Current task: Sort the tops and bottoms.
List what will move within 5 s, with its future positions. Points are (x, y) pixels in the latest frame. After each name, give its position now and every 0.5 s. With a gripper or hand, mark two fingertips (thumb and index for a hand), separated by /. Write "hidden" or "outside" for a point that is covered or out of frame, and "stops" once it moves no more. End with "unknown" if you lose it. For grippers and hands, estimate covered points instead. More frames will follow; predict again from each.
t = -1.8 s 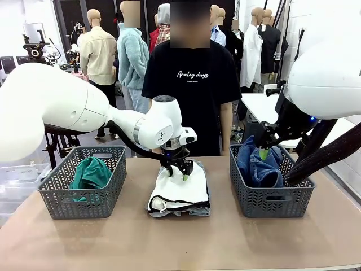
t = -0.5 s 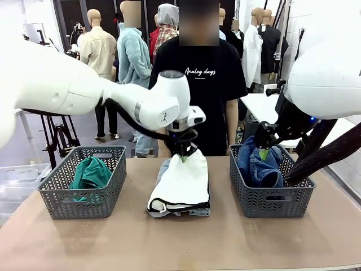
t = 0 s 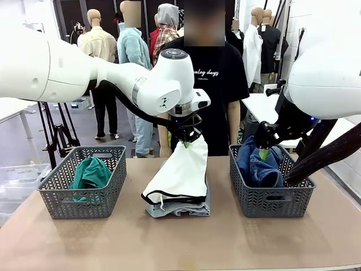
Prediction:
white shorts with black trim: (180, 174) (180, 162) (180, 150) (180, 147) (179, 147) (179, 147) (179, 147) (179, 147) (179, 147) (184, 144) (201, 134)
hand on the right: (229, 157)/(233, 165) (231, 156)/(235, 164) (233, 156)/(237, 164) (234, 156)/(238, 164) (252, 144)/(257, 153) (261, 130)/(267, 140) (261, 115)/(266, 126) (260, 103)/(265, 115) (258, 103)/(263, 116) (257, 102)/(262, 115) (260, 103)/(265, 115)
robot's left gripper: (186, 145)/(186, 145) (183, 116)/(182, 116) (182, 112)/(181, 112) (182, 113)/(182, 113) (182, 113)/(182, 113) (182, 113)/(182, 113) (182, 113)/(182, 113) (182, 113)/(182, 113) (182, 113)/(182, 113) (187, 111)/(186, 111) (226, 91)/(225, 91)
robot's right gripper: (298, 155)/(263, 157) (298, 155)/(263, 157) (298, 155)/(263, 157) (298, 155)/(263, 157) (298, 155)/(263, 157) (298, 155)/(263, 157) (298, 155)/(263, 157) (298, 155)/(263, 157) (322, 156)/(286, 159) (351, 163)/(313, 166) (348, 161)/(310, 165)

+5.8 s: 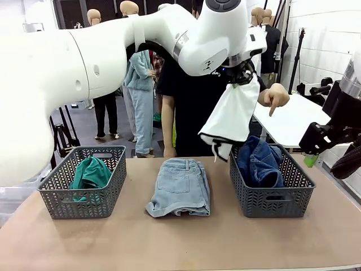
white shorts with black trim: (231, 117) (257, 95) (266, 112) (264, 125) (260, 135) (261, 150) (262, 161) (263, 166) (263, 170) stops
hand on the right: (266, 104)/(270, 116) (253, 130)/(256, 141) (237, 151)/(240, 159) (234, 156)/(237, 164) (234, 156)/(237, 164) outside outside outside outside outside outside
robot's left gripper: (235, 85)/(234, 84) (256, 65)/(255, 65) (272, 82)/(271, 82) (263, 112)/(262, 112) (263, 114)/(263, 114) (262, 160)/(261, 160) (258, 169)/(257, 169) (259, 179)/(258, 179) (259, 190)/(259, 190) (266, 178)/(257, 174) (274, 165)/(255, 158)

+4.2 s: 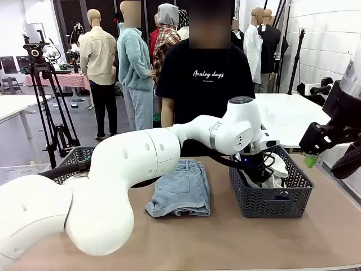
robot's left gripper: (260, 187)/(258, 186) (269, 171)/(256, 166) (277, 162)/(256, 154) (278, 163)/(255, 155) (278, 163)/(255, 155) (278, 163)/(255, 155) (280, 152)/(257, 144) (258, 140)/(234, 132) (265, 144)/(240, 136) (232, 136)/(204, 128) (226, 138)/(192, 133)

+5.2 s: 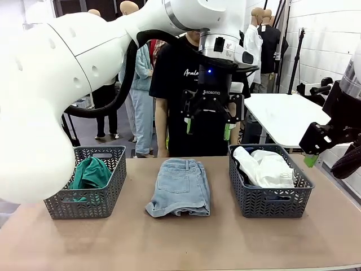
hand on the left: (169, 160)/(165, 168) (165, 161)/(160, 169) (162, 161)/(157, 169) stops
hand on the right: (228, 159)/(232, 167) (223, 160)/(227, 168) (221, 160)/(224, 168) stops
robot's left gripper: (227, 139)/(193, 134) (222, 128)/(189, 124) (178, 108)/(143, 103) (115, 162)/(70, 158) (99, 189)/(51, 187) (100, 181)/(56, 180) (66, 163)/(31, 155) (73, 159)/(38, 152) (79, 149)/(48, 143) (65, 172)/(44, 161) (56, 185)/(37, 176)

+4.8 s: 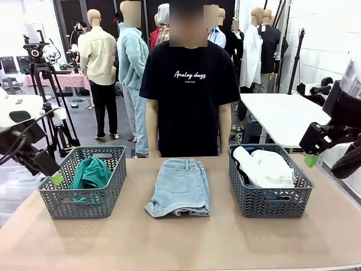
robot's right gripper: (348, 161)/(310, 165) (348, 161)/(310, 165) (346, 160)/(309, 163) (312, 145)/(279, 144) (280, 144)/(252, 143) (284, 139)/(255, 138) (274, 140)/(245, 140) (234, 136)/(209, 135) (211, 146)/(188, 147) (209, 148)/(186, 148) (198, 159)/(176, 160)

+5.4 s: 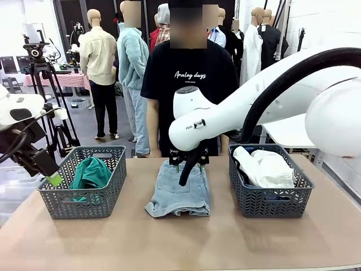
light blue denim shorts: (180, 189) (180, 189) (180, 189) (180, 189) (180, 189) (178, 190) (173, 190) (184, 156) (176, 153) (176, 151) (179, 150)
robot's right gripper: (199, 170)/(178, 170) (201, 173)/(180, 171) (204, 178)/(183, 176) (207, 183)/(186, 182) (200, 186)/(189, 185) (195, 185)/(193, 185) (186, 174)/(183, 174) (178, 126)/(175, 126) (174, 118)/(171, 119) (177, 113)/(174, 113) (177, 117)/(174, 117)

